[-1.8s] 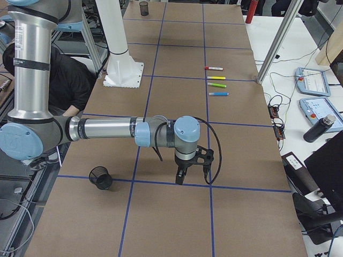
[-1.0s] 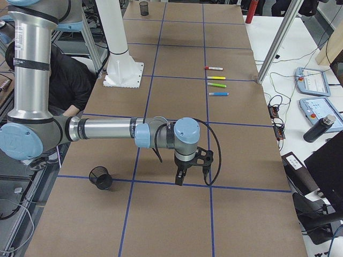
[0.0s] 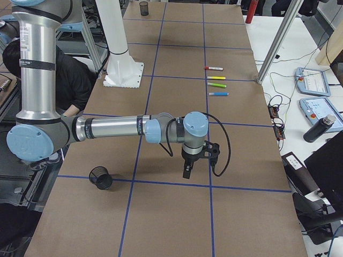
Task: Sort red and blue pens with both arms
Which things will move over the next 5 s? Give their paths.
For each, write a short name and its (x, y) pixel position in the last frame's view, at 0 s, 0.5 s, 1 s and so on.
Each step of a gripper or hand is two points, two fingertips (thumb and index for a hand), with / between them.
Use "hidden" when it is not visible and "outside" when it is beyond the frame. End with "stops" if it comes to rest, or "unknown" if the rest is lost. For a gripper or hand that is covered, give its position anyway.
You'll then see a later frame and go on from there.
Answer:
green-handled reacher stick: (60, 145) hidden (58, 137) (60, 129) (61, 121) (62, 116) stops
hand on the left: outside (49, 115)/(47, 119) (56, 116)/(55, 122) (58, 110)/(56, 115) (57, 101)/(56, 107) (58, 99)/(56, 105) (59, 108)/(57, 112) (60, 113)/(57, 116) stops
hand on the right: (62, 118)/(61, 124) (69, 114)/(68, 120) outside outside outside (62, 119)/(65, 123) (60, 118)/(63, 124) (59, 119)/(63, 125) stops
robot's left gripper: outside outside (211, 3)/(210, 5) (222, 14)/(221, 17) (223, 33)/(222, 38) (221, 49)/(221, 55) (216, 58)/(215, 64) (213, 64)/(212, 70) (210, 67)/(210, 72) (210, 68)/(209, 72) (210, 70)/(209, 71)
robot's right gripper: (191, 158)/(187, 176) (200, 149)/(200, 165) (208, 142)/(209, 158) (217, 123)/(220, 137) (218, 111)/(220, 124) (217, 104)/(218, 117) (218, 100)/(219, 112) stops

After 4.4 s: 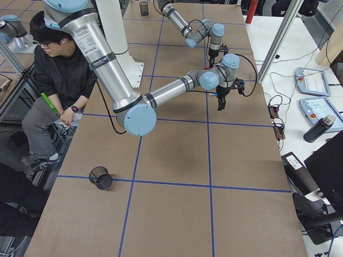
white pen with red cap: (214, 68) (214, 68) (217, 65) (224, 56) (227, 51) (229, 47) stops
hand on the right: (61, 120)/(65, 126) (61, 120)/(65, 126) (62, 120)/(65, 126) (64, 121)/(67, 127) (65, 122)/(68, 128) (65, 123)/(69, 129) (64, 124)/(68, 130) (64, 124)/(67, 131) stops
robot's left gripper: (210, 68)/(209, 72) (210, 69)/(209, 71) (212, 67)/(212, 68) (220, 57)/(220, 58) (223, 51)/(224, 52) stops
robot's right gripper: (218, 99)/(219, 110) (218, 99)/(219, 110) (218, 98)/(219, 110) (217, 93)/(219, 104) (216, 86)/(217, 95) (216, 87)/(217, 96) (216, 86)/(217, 95) (215, 88)/(216, 96) stops

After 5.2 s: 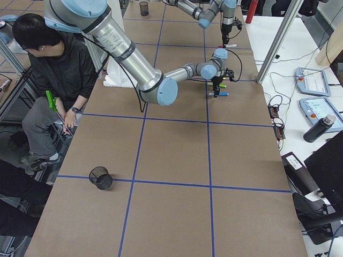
blue pen: (219, 94) (219, 94) (219, 94) (219, 94) (219, 94) (221, 95) (225, 97) (226, 103) (211, 128) (197, 154) (164, 170)
white pen with red cap: (228, 46) (228, 46) (227, 46) (227, 46) (228, 45) (228, 42) (228, 37) (228, 33) hidden hidden hidden
robot's left gripper: (223, 49)/(223, 50) (223, 49)/(223, 50) (223, 48)/(223, 49) (223, 48)/(223, 49) (223, 48)/(223, 49) (224, 47)/(224, 48) (224, 44)/(224, 45) (223, 33)/(223, 34) (223, 13)/(222, 14) outside outside
robot's right gripper: (214, 91)/(215, 97) (214, 92)/(215, 97) (214, 93)/(215, 97) (214, 93)/(215, 97) (214, 94)/(214, 97) (214, 93)/(215, 95) (220, 89)/(220, 91) (223, 104)/(224, 106) (219, 125)/(220, 127) (195, 152)/(197, 154) (158, 179)/(159, 182)

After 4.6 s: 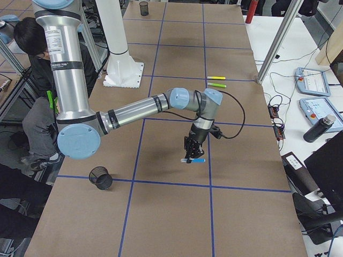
blue pen: (193, 161) (154, 174) (121, 181) (99, 175) (93, 171) (89, 170) (86, 168) (86, 168) (91, 171) (98, 178) (98, 179)
robot's right gripper: (186, 161)/(188, 163) (147, 182)/(148, 185) (111, 179)/(112, 183) (94, 172)/(94, 176) (88, 167)/(87, 171) (84, 166)/(84, 170) (82, 165)/(82, 169) (83, 164)/(82, 168) (84, 164)/(83, 168) (83, 162)/(81, 173) (86, 158)/(83, 178)

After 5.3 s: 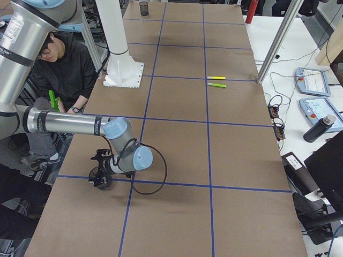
green-handled reacher stick: (61, 118) (62, 117) (66, 117) (67, 117) stops
hand on the right: (65, 126)/(70, 134) (65, 123)/(68, 130) (65, 118)/(67, 125) (65, 117)/(66, 124) stops
robot's left gripper: outside outside outside outside outside outside outside outside outside/(144, 0) outside outside
robot's right gripper: (93, 160)/(91, 180) (121, 163)/(121, 182) (157, 160)/(158, 176) (181, 159)/(181, 175) (189, 154)/(188, 171) (190, 151)/(189, 167) (191, 150)/(190, 167) (191, 150)/(190, 166) (192, 148)/(191, 165) (193, 146)/(192, 163) (196, 144)/(196, 160)

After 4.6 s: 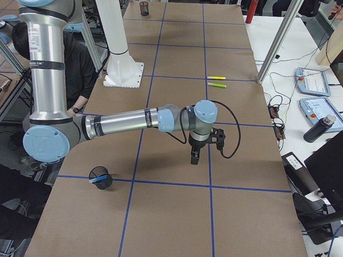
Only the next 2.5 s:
robot's left gripper: outside outside outside (199, 1)/(200, 5) (198, 0)/(199, 4) outside/(197, 2)
robot's right gripper: (194, 146)/(193, 162) (196, 144)/(196, 160) (196, 144)/(196, 160) (196, 145)/(196, 162) (197, 156)/(195, 173) (187, 166)/(184, 184)

